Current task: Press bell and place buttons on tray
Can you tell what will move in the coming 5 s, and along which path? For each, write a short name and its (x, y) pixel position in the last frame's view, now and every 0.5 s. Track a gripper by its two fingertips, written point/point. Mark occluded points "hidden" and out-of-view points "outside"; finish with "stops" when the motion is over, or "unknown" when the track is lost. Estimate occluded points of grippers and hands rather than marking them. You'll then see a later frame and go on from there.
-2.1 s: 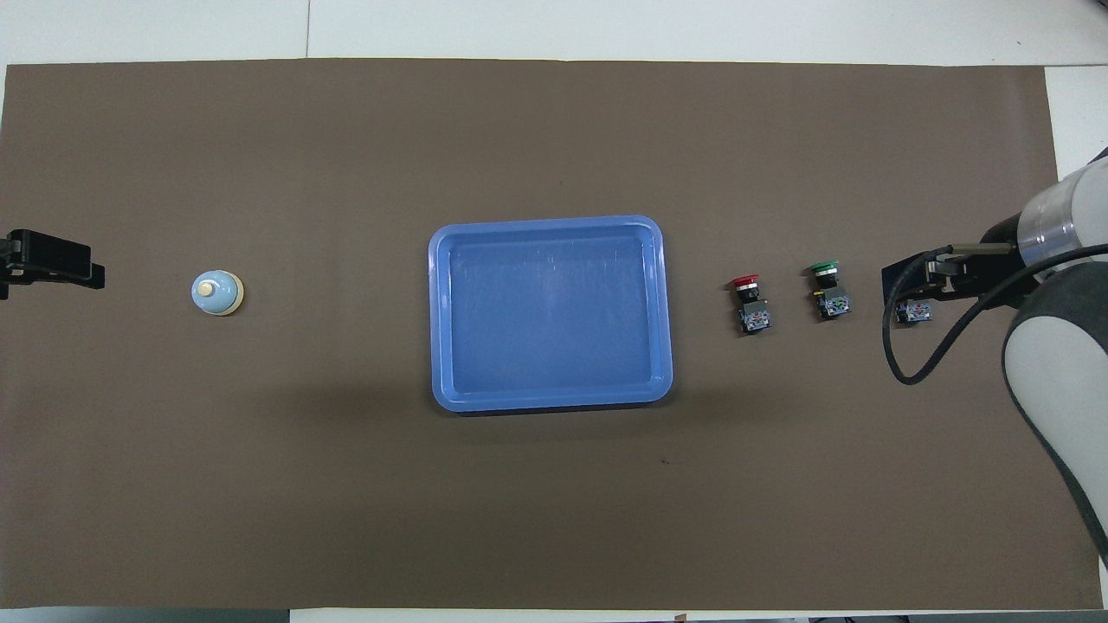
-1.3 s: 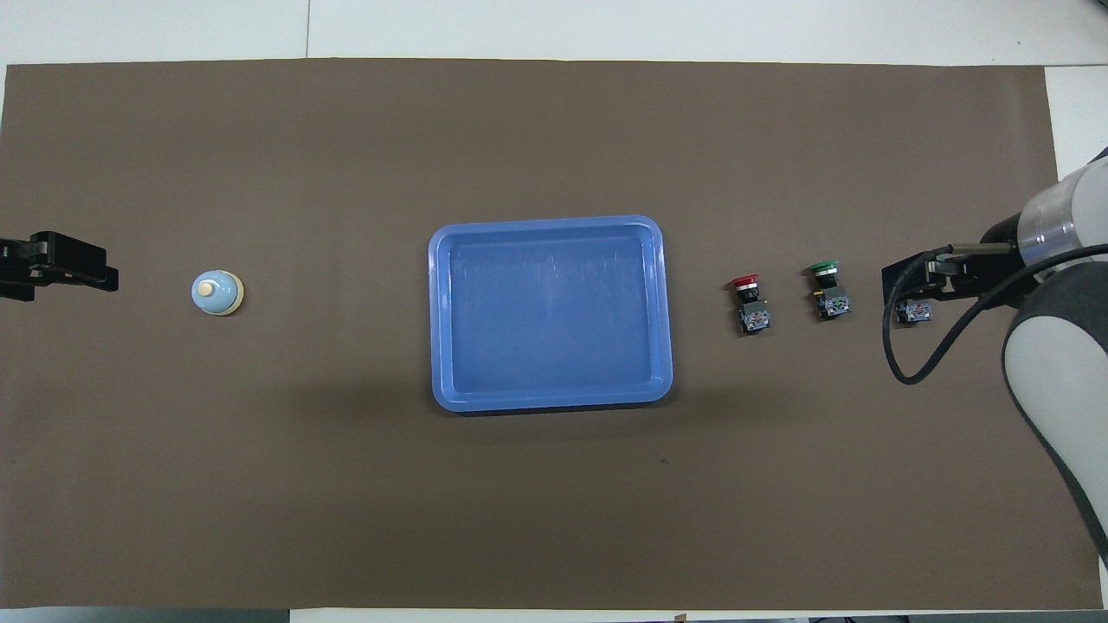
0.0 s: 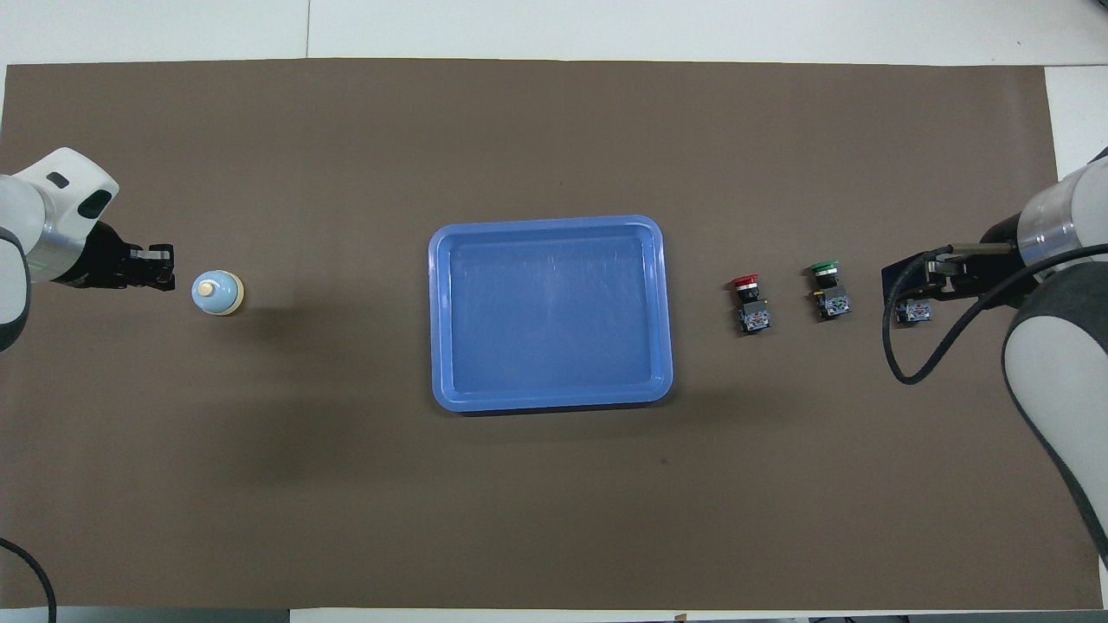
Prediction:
yellow push button: (911, 296) (911, 296) (911, 296) (911, 296) (911, 296) (911, 296) (911, 296) (911, 296) (908, 290) (855, 269) (783, 249)
robot's left gripper: (167, 281)/(166, 281) (189, 285)/(188, 285) (200, 287)/(200, 287) (157, 275)/(149, 276) (117, 283)/(38, 296) (117, 314)/(31, 325) (108, 314)/(21, 326) stops
robot's right gripper: (981, 299)/(891, 296) (981, 299)/(891, 296) (981, 299)/(891, 296) (986, 299)/(897, 296) (1016, 279)/(937, 270) (950, 289)/(886, 284) (957, 291)/(895, 292) (945, 293)/(887, 294) (918, 298)/(892, 299) (900, 258)/(873, 262) (708, 284)/(679, 282)

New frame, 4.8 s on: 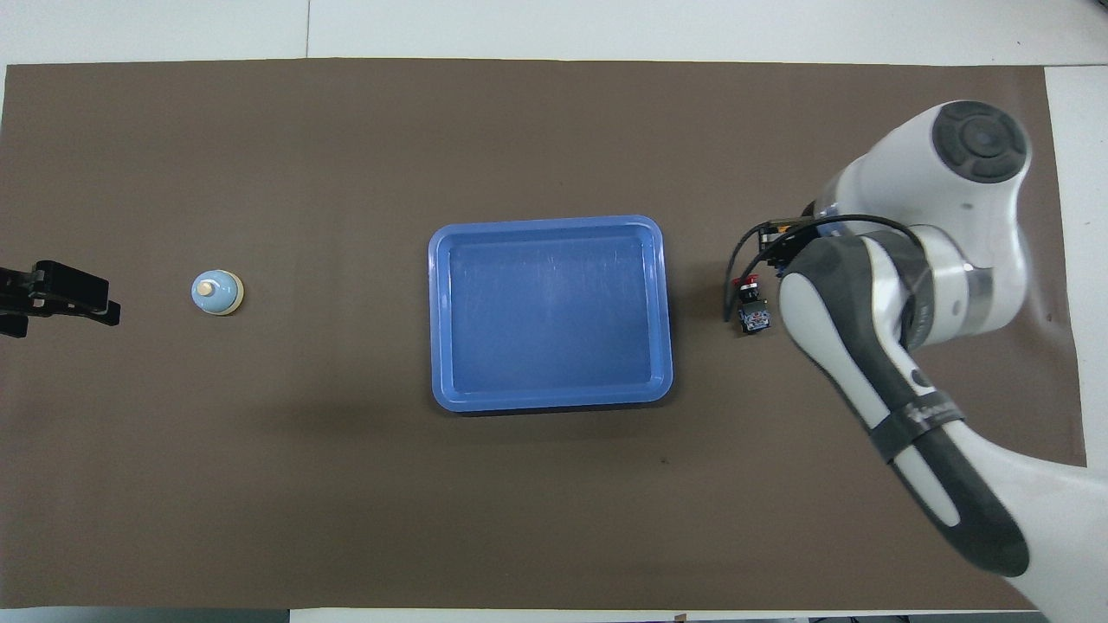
yellow push button: (783, 249) hidden (627, 324) (627, 324) (627, 324) (627, 324) (627, 324) (627, 324) (627, 324) (627, 324) hidden
green push button: hidden (829, 291) (829, 291) (829, 291) hidden (829, 291) (829, 291) (829, 289) (812, 277) (744, 253) hidden
robot's right gripper: (799, 257)/(771, 258) (637, 317)/(610, 312) (640, 325)/(615, 319) (653, 331)/(601, 320) (751, 269)/(686, 263) (844, 262)/(782, 269) (858, 273)/(800, 286) (858, 287)/(811, 299) (835, 279)/(811, 285) (697, 276)/(668, 279) (584, 324)/(557, 325)

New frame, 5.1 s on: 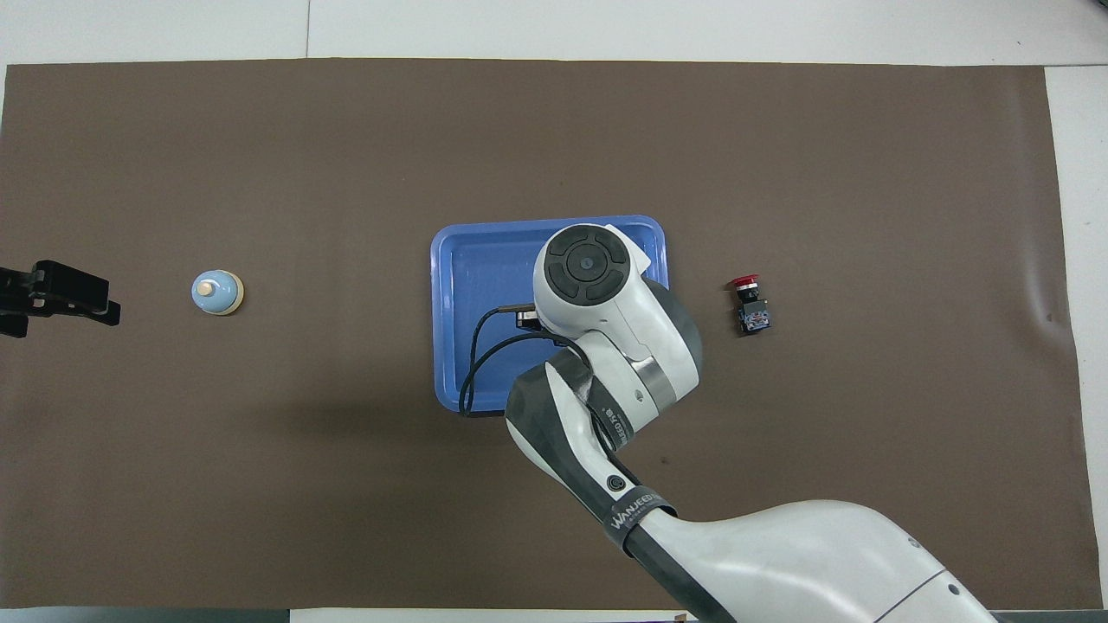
robot's right gripper: (583, 325)/(556, 326) (587, 336)/(561, 339) (579, 342)/(554, 348) (580, 341)/(543, 352) (689, 280)/(624, 292) (800, 267)/(739, 278) (782, 286)/(723, 299) (779, 298)/(723, 309) (761, 306)/(735, 310) (698, 277)/(669, 282) (563, 298)/(534, 300)

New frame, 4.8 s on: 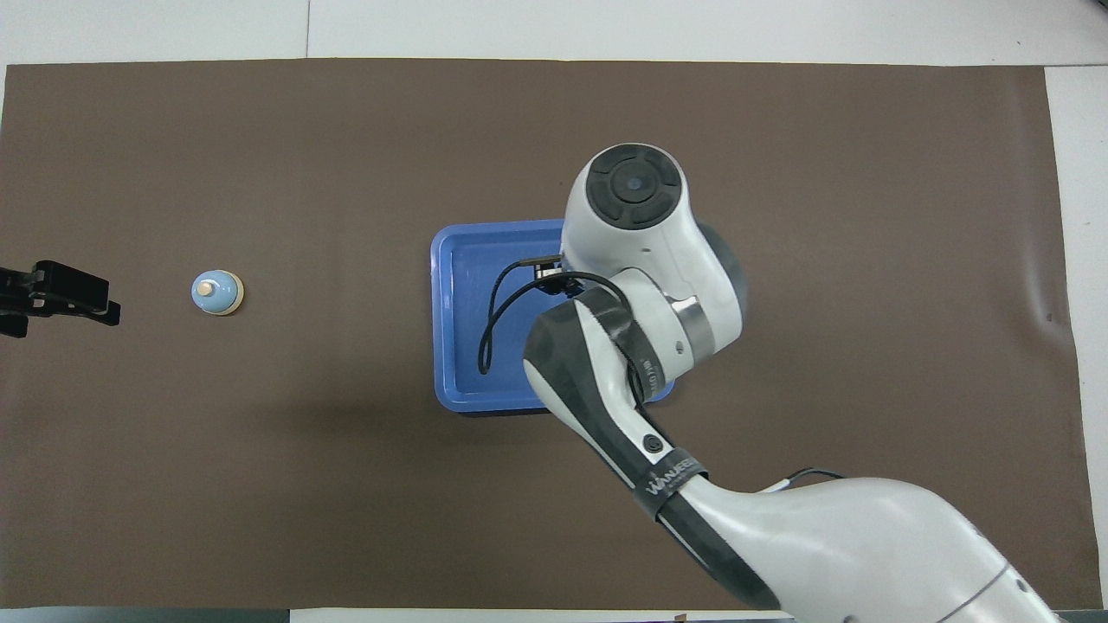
robot's right gripper: (602, 288)/(572, 290) (528, 314)/(500, 314) (515, 328)/(487, 326) (513, 335)/(486, 332) (519, 337)/(481, 330) (549, 308)/(483, 298) (764, 250)/(683, 255) (908, 263)/(822, 275) (952, 276)/(865, 284) (989, 279)/(901, 282) (988, 279)/(900, 282)

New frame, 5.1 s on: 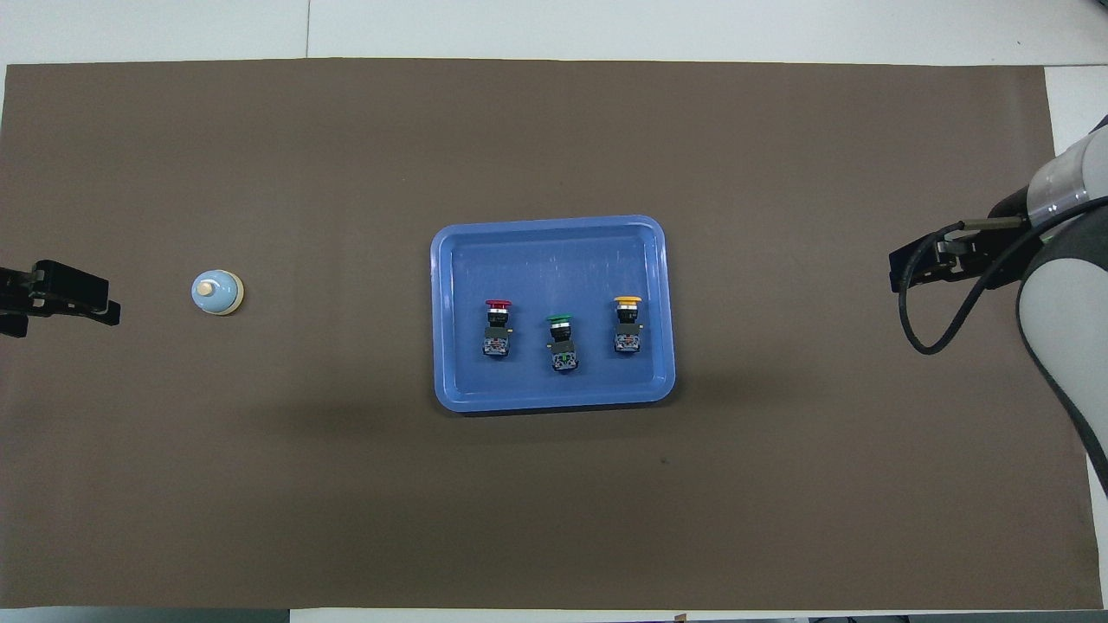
robot's left gripper: (108, 314)/(21, 326) (108, 315)/(21, 327) (102, 316)/(61, 325) (117, 314)/(116, 314) (170, 285)/(170, 285) (191, 294)/(190, 294) (202, 294)/(202, 295) (184, 284)/(164, 288) (162, 289)/(88, 303) (149, 330)/(70, 344) (149, 325)/(70, 339)

